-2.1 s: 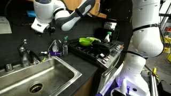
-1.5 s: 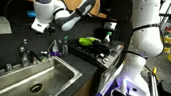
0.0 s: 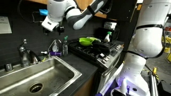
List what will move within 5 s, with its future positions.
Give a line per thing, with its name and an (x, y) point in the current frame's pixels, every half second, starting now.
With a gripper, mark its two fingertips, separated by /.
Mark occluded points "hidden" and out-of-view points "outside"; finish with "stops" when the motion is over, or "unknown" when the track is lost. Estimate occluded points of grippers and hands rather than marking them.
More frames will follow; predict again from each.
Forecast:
gripper: (48, 35)/(59, 34) (56, 38)/(65, 37) (61, 40)/(70, 37) (66, 39)/(73, 34) (66, 45)/(70, 39) (68, 50)/(71, 43) (66, 43)/(69, 37) (63, 43)/(66, 38) (61, 37)/(66, 33) (62, 38)/(66, 34) (63, 40)/(66, 36)

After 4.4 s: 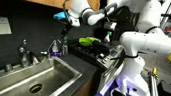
gripper: (62, 38)/(66, 34) (63, 39)/(67, 35) (61, 44)/(64, 39) (59, 44)/(63, 39) (61, 43)/(65, 39) (60, 46)/(64, 41) (57, 46)/(62, 41) (57, 46)/(61, 41) (58, 47)/(62, 42) (58, 47)/(61, 43) (57, 47)/(60, 44)

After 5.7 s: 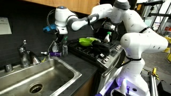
thin chrome gooseneck faucet: (53, 46) (53, 46) (53, 46) (52, 46) (51, 47) (50, 47) (49, 48) stops
gripper: (59, 45)/(59, 44) (59, 45)/(59, 44) (59, 45)/(59, 44) (58, 45)/(59, 45) (55, 47)/(56, 46) (52, 47)/(53, 47) (50, 48)/(51, 47) (49, 48)/(50, 47) (49, 48)/(50, 47) (46, 52)/(49, 50) (45, 52)/(49, 50)

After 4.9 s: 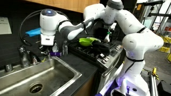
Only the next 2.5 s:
gripper: (45, 52)/(49, 50) (45, 52)/(49, 50) (45, 53)/(50, 50) (42, 52)/(52, 47) (46, 47)/(56, 43) (56, 46)/(66, 44)

